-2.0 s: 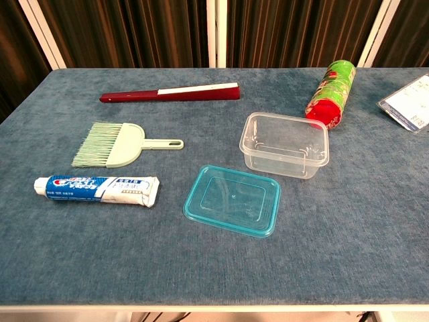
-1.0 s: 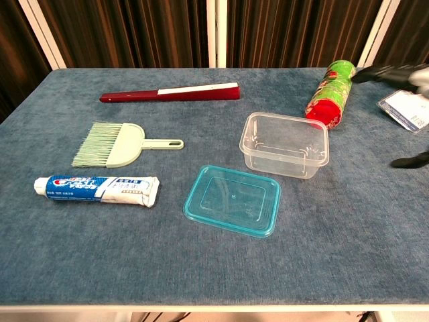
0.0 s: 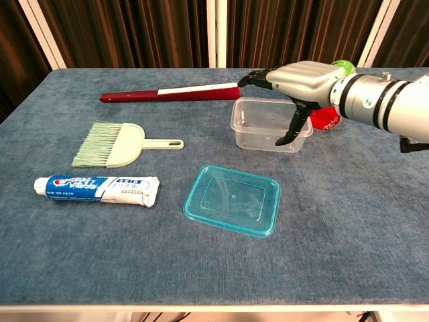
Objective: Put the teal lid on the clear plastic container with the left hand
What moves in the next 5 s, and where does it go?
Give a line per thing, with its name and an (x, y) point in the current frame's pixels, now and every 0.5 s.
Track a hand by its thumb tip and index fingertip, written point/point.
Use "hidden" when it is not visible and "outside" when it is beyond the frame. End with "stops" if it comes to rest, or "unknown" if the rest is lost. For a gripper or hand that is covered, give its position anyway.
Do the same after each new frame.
teal plastic lid: (233, 201) (233, 201) (233, 201) (233, 201) (233, 201) (233, 201) (233, 201) (233, 197) (228, 165) (231, 118) (259, 99)
clear plastic container: (271, 125) (263, 120) stops
left robot hand: outside outside (13, 154)/(62, 70) (120, 192)/(192, 119) (176, 219)/(238, 157) (198, 222)/(250, 164) (200, 225)/(247, 168) (202, 225)/(250, 167) (199, 193)/(243, 135) (204, 145)/(243, 91) (235, 121)/(269, 77)
right robot hand: (277, 144)/(239, 85) (276, 136)/(241, 75) (330, 119)/(295, 43) outside outside outside outside outside outside outside outside

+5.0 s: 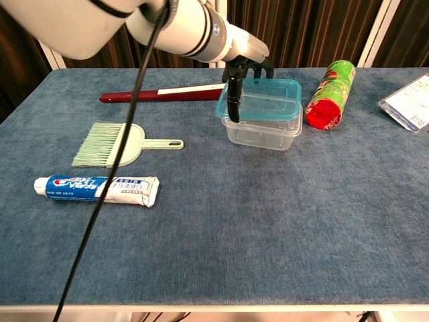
teal plastic lid: (259, 99) (265, 107) (263, 109) (264, 109) (263, 111) (262, 113) (262, 113) (262, 112) (262, 112) (264, 115) (263, 116)
left robot hand: (235, 121)/(269, 77) (243, 126)/(278, 86) (241, 128)/(273, 89) (244, 129)/(275, 91) (243, 130)/(274, 92) (244, 130)/(275, 90) (241, 133)/(272, 95) (232, 138)/(263, 101) (227, 141)/(260, 103) (225, 142)/(265, 101) (211, 164)/(253, 125)

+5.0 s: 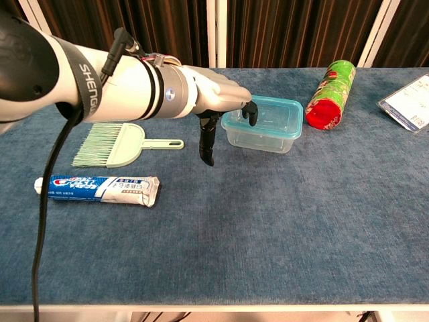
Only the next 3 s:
left robot hand: (211, 164)/(253, 125) (213, 169)/(253, 127) (230, 157)/(270, 114) (247, 139)/(284, 97) (260, 148)/(294, 110) (259, 153)/(293, 113) (259, 151)/(297, 108)

